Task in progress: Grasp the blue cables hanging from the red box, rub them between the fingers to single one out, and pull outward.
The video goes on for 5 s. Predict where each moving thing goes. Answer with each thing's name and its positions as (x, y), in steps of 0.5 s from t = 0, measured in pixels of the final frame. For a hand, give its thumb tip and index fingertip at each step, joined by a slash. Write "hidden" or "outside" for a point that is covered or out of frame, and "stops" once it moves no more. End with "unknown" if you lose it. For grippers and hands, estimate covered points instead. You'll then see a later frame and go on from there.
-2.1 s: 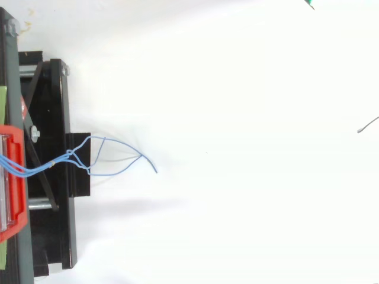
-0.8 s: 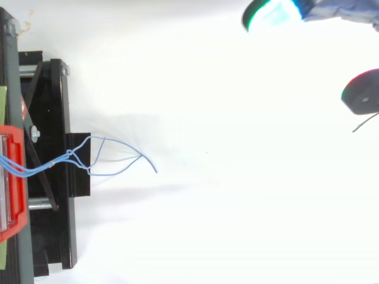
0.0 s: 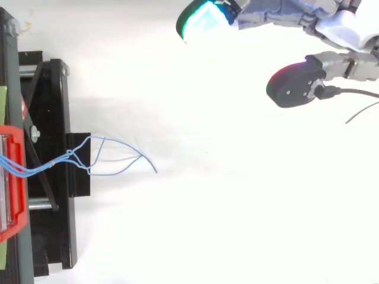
blue cables: (76, 159) (76, 159) (76, 159) (76, 159) (75, 163) (73, 168) (75, 178) (82, 184) (88, 182) (94, 180) (104, 166)
five-fingered robot hand: (264, 83)/(197, 43) (196, 102)/(142, 67) (160, 130)/(113, 100) (133, 146)/(85, 117) (117, 165)/(66, 135) (107, 189)/(56, 161) (101, 208)/(54, 183) (98, 209)/(62, 192) (97, 208)/(68, 193) (100, 210)/(78, 194) (113, 192)/(100, 181)

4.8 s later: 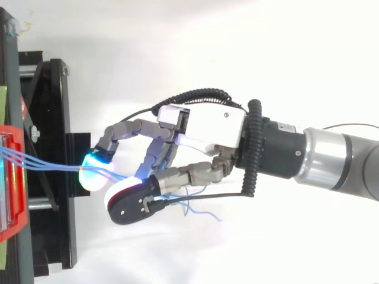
blue cables: (102, 174) (107, 154) (113, 143) (101, 129) (95, 118) (90, 117) (88, 138) (93, 148) (97, 149) stops
five-fingered robot hand: (107, 202)/(91, 188) (121, 176)/(115, 170) (123, 175)/(118, 167) (105, 164)/(104, 156) (93, 153)/(91, 141) (81, 151)/(84, 138) (80, 162)/(86, 149) (85, 181)/(94, 170) (102, 176)/(114, 171) (112, 178)/(124, 173) (104, 183)/(112, 174)

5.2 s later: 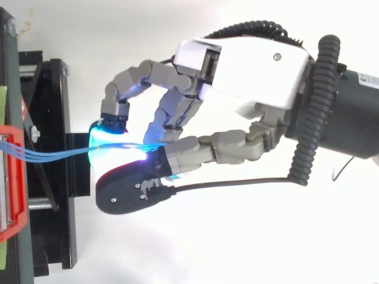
blue cables: (97, 148) (95, 146) (93, 144) (91, 143) (90, 141) (89, 138) (88, 134) (88, 132) (89, 133) (91, 127) (94, 122)
five-fingered robot hand: (98, 184)/(104, 173) (94, 179)/(101, 172) (90, 175)/(99, 170) (84, 166)/(97, 169) (77, 155)/(96, 167) (75, 152)/(95, 163) (74, 149)/(93, 159) (77, 158)/(91, 156) (84, 173)/(91, 158) (83, 157)/(93, 150) (84, 133)/(99, 139)

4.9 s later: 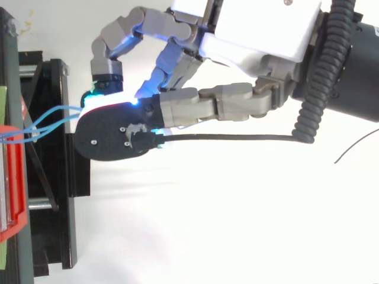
blue cables: (93, 119) (96, 135) (102, 134) (102, 136) (101, 139) (101, 140) (102, 141) (102, 141) (98, 146) stops
five-fingered robot hand: (78, 128)/(96, 138) (106, 155)/(109, 143) (109, 156)/(114, 143) (109, 157)/(115, 145) (110, 159)/(115, 148) (108, 159)/(113, 148) (107, 159)/(111, 149) (113, 161)/(113, 149) (126, 172)/(117, 151) (129, 173)/(119, 150) (117, 157)/(121, 150)

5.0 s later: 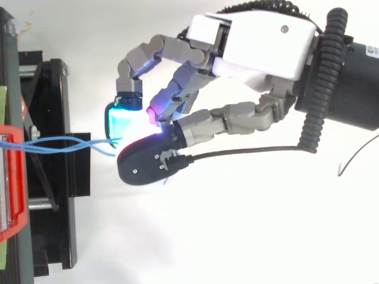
blue cables: (95, 145) (97, 141) (99, 148) (99, 153) (97, 158) (96, 160) (96, 162) (95, 162) (94, 163) (92, 169) (90, 191)
five-fingered robot hand: (117, 157)/(121, 150) (121, 156)/(126, 150) (136, 165)/(139, 156) (140, 171)/(144, 163) (137, 177)/(144, 171) (138, 180)/(146, 174) (140, 182)/(148, 177) (142, 182)/(150, 177) (146, 182)/(154, 179) (151, 191)/(159, 189) (143, 209)/(142, 212)

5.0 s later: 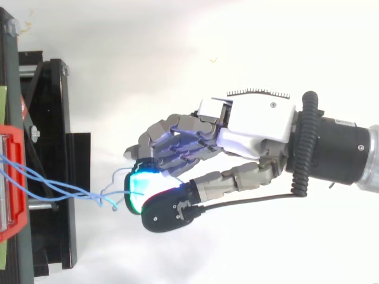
blue cables: (90, 191) (102, 170) (107, 166) (112, 162) (113, 163) (113, 161) (114, 162) (117, 163) stops
five-fingered robot hand: (143, 209)/(142, 212) (169, 191)/(171, 198) (198, 189)/(194, 191) (226, 187)/(217, 184) (232, 189)/(221, 183) (231, 190)/(222, 182) (232, 189)/(224, 179) (232, 187)/(227, 176) stops

